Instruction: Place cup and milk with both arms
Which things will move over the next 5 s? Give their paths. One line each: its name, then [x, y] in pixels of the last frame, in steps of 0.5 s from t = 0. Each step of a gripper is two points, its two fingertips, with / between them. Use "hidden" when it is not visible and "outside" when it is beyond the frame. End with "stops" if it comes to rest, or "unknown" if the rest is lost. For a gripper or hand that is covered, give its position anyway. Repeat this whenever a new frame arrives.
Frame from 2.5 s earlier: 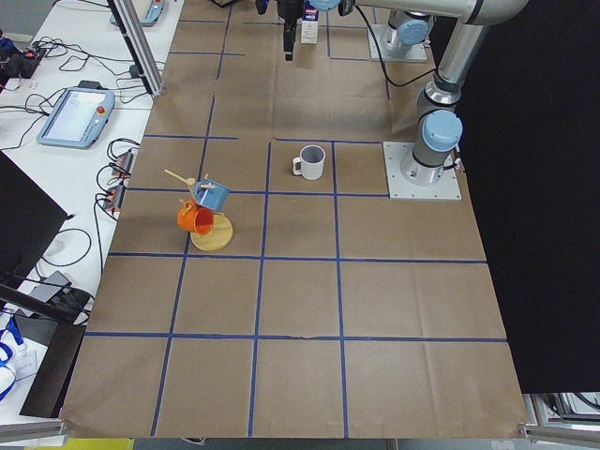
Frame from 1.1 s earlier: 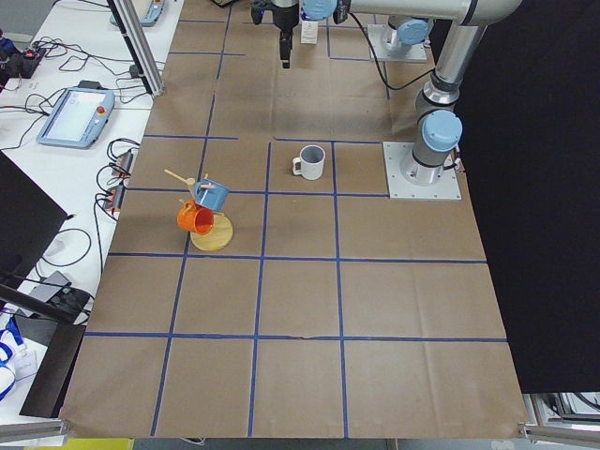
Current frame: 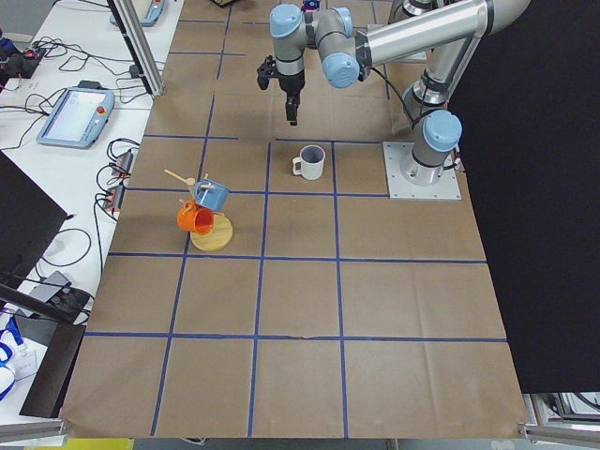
white mug: [310, 162] [310, 162] [310, 162] [310, 162] [310, 162] [310, 162] [302, 151] [290, 137] [278, 122] [256, 101] [238, 85]
robot's left gripper: [295, 125]/[297, 105] [295, 152]/[299, 131] [307, 162]/[310, 141] [317, 168]/[319, 148] [319, 176]/[321, 156] [316, 180]/[317, 162] [315, 172]/[315, 170] [307, 161]/[307, 160] [285, 130]/[285, 129] [258, 103]/[258, 102] [237, 87]/[237, 86]

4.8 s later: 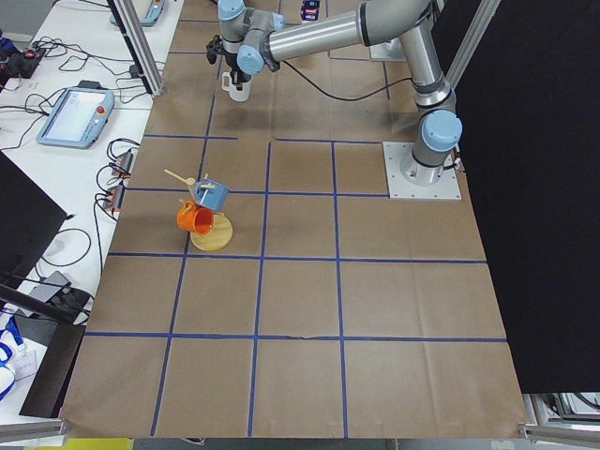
robot's left gripper: [241, 90]/[241, 89] [235, 87]/[235, 86] [238, 90]/[238, 90] [238, 94]/[239, 85] [241, 91]/[243, 75] [251, 84]/[253, 67] [260, 79]/[262, 61] [281, 74]/[282, 55] [307, 79]/[305, 60] stops
robot's right gripper: outside outside outside outside outside outside outside outside outside [306, 4]/outside [306, 4]/outside

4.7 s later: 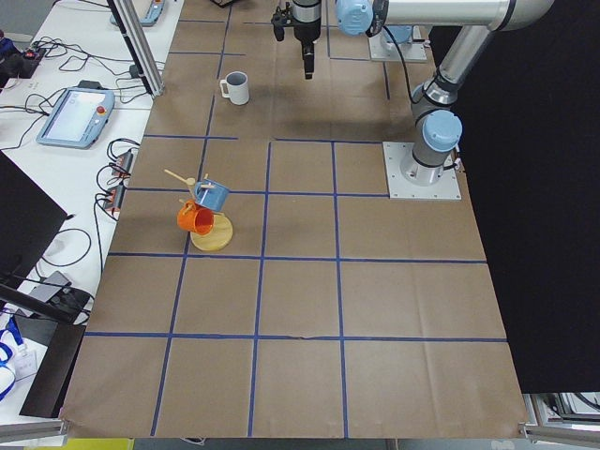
robot's right gripper: [306, 4]/outside [307, 5]/outside [308, 6]/outside outside outside outside [237, 29]/[239, 21] [229, 51]/[229, 43] [232, 48]/[233, 33] [250, 13]/outside outside

